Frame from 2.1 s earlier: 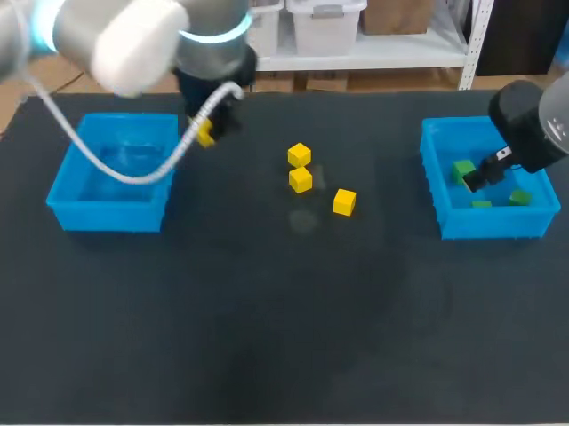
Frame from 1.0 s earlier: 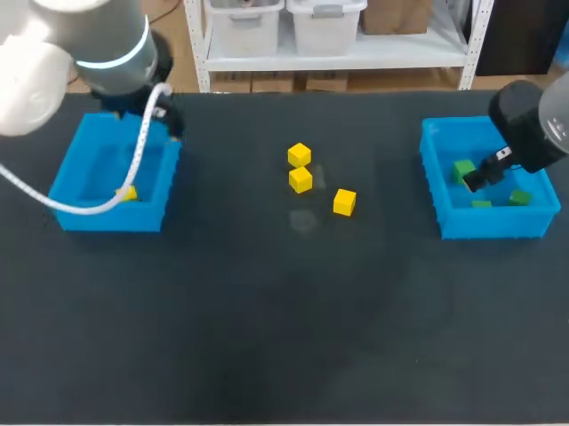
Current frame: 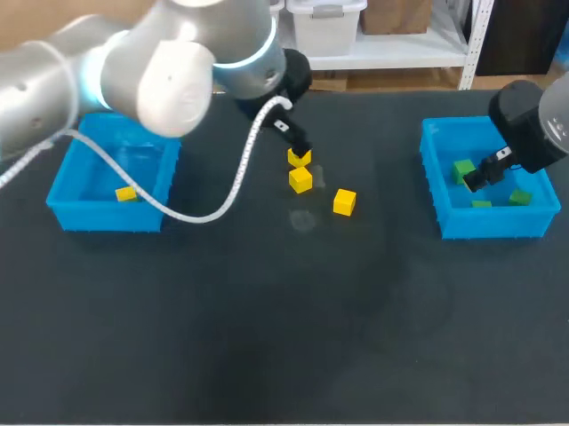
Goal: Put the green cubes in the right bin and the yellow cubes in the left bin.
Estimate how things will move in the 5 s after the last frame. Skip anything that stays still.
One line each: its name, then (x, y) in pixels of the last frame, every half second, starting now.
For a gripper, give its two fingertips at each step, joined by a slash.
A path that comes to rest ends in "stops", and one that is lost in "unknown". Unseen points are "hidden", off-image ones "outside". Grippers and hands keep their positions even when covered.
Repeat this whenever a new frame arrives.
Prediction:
yellow cube: (299, 155) (299, 155) (299, 155) (290, 147) (247, 114) (152, 104) (129, 161) (126, 173) stops
robot's left gripper: (264, 129)/(298, 156) (277, 135)/(310, 161) (278, 142)/(311, 168) (289, 151)/(301, 160) (245, 109)/(259, 117) (146, 103)/(164, 108) (105, 138)/(136, 147) (166, 106)/(211, 131) (255, 137)/(286, 172) (283, 157)/(312, 191) (283, 168)/(310, 200)

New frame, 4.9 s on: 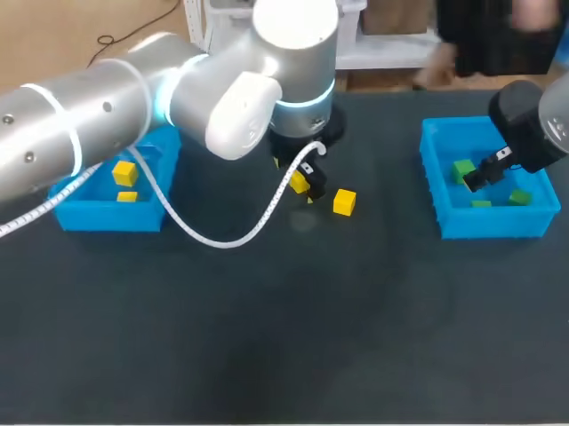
yellow cube: (300, 180) (290, 174) (238, 122) (152, 120) (148, 147) (145, 175) (142, 192) stops
yellow cube: (344, 202) (344, 202) (344, 202) (344, 202) (344, 202) (344, 202) (344, 202) (344, 202) (344, 202) (341, 201) (324, 189)
robot's left gripper: (282, 166)/(310, 198) (282, 175)/(295, 188) (234, 125)/(248, 134) (144, 123)/(162, 128) (114, 137)/(148, 144) (206, 115)/(253, 140) (292, 153)/(324, 187) (320, 168)/(355, 197) (325, 179)/(358, 212) (320, 186)/(356, 213) (330, 195)/(346, 207)

